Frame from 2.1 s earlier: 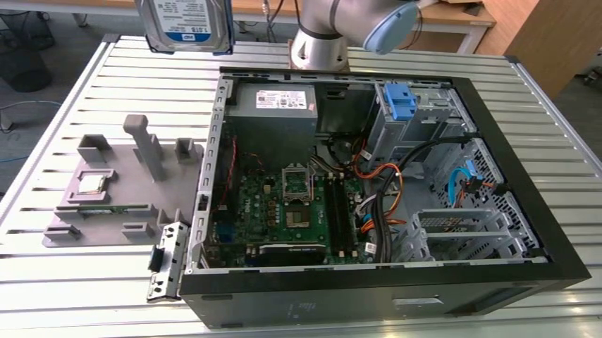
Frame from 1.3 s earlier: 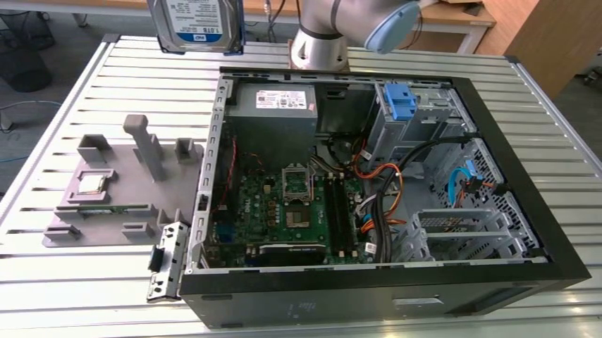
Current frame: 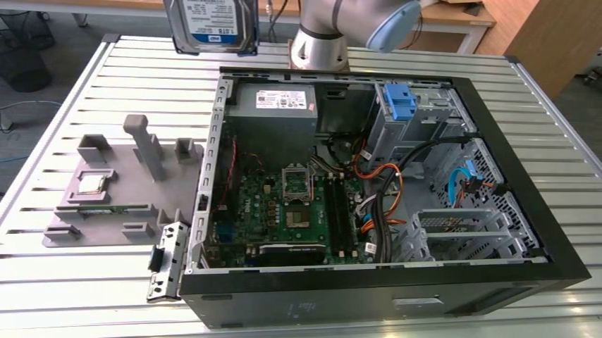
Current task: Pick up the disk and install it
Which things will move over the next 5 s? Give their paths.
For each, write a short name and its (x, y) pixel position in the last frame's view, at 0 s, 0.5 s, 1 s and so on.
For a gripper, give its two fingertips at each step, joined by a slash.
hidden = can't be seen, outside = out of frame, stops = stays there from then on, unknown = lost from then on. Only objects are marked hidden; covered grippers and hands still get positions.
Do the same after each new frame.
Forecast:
hard disk in blue caddy: (211, 12) (222, 14) (232, 16) (242, 18) (251, 20) (261, 22) (270, 23) (278, 26) (284, 29) (292, 32) (302, 36)
gripper: outside outside outside outside outside outside outside outside outside outside outside/(305, 5)

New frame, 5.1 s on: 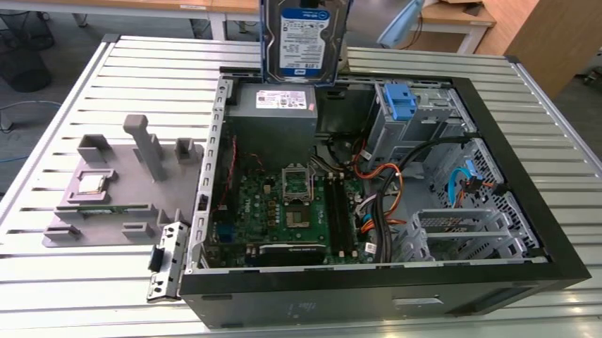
hard disk in blue caddy: (304, 37) (311, 39) (319, 42) (326, 45) (331, 51) (335, 55) (338, 61) (340, 67) (342, 72) (345, 77) (347, 82)
gripper: outside/(307, 5) outside/(318, 10) (325, 3)/(327, 15) (330, 8)/(332, 19) (334, 14)/(336, 25) (337, 20)/(339, 32) (340, 26)/(343, 38) (343, 31)/(346, 44) (346, 37)/(348, 50) (348, 42)/(351, 56) (350, 48)/(353, 62)

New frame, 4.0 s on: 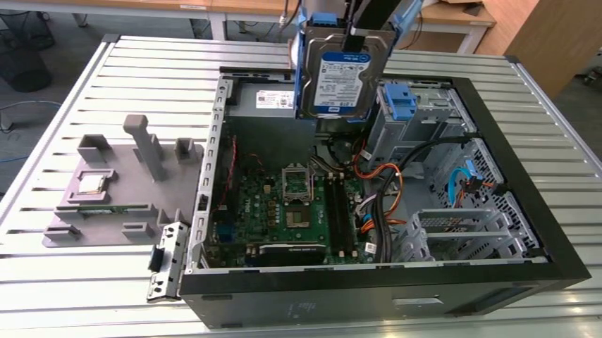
hard disk in blue caddy: (342, 72) (345, 77) (347, 82) (350, 87) (352, 92) stops
gripper: (346, 37)/(348, 50) (348, 42)/(351, 56) (350, 48)/(353, 62) (353, 54)/(356, 68) (355, 59)/(358, 74) stops

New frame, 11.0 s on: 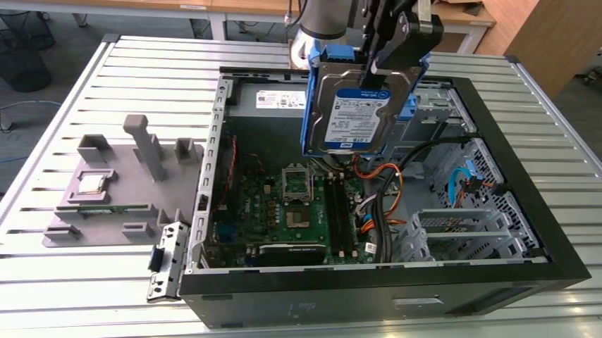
hard disk in blue caddy: (360, 103) (360, 104) (361, 105) (361, 106) (361, 107) (362, 108) (362, 110) (363, 112) stops
gripper: (362, 69)/(366, 85) (363, 71)/(366, 87) (363, 72)/(367, 89) (363, 73)/(367, 89) (363, 73)/(367, 90) (364, 74)/(367, 91) (364, 76)/(368, 93) (365, 78)/(369, 95) stops

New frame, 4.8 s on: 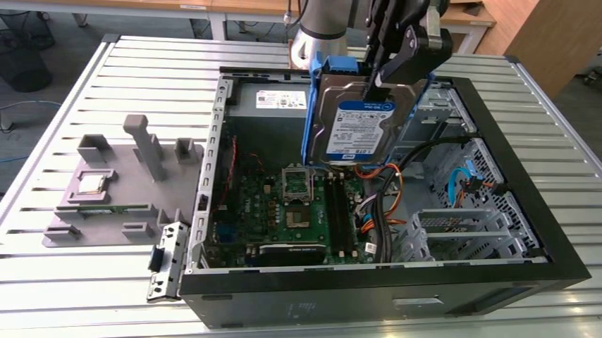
hard disk in blue caddy: (363, 115) (364, 117) (365, 119) (366, 122) (367, 125) (368, 130) (369, 135) (371, 140) (372, 144) (372, 147) (373, 150)
gripper: (366, 81)/(369, 98) (366, 83)/(370, 101) (367, 85)/(371, 103) (368, 87)/(372, 105) (368, 90)/(372, 108) (369, 93)/(373, 112) (370, 98)/(375, 117) (372, 103)/(376, 122) (373, 108)/(378, 128) (375, 112)/(379, 132) (375, 114)/(380, 135)

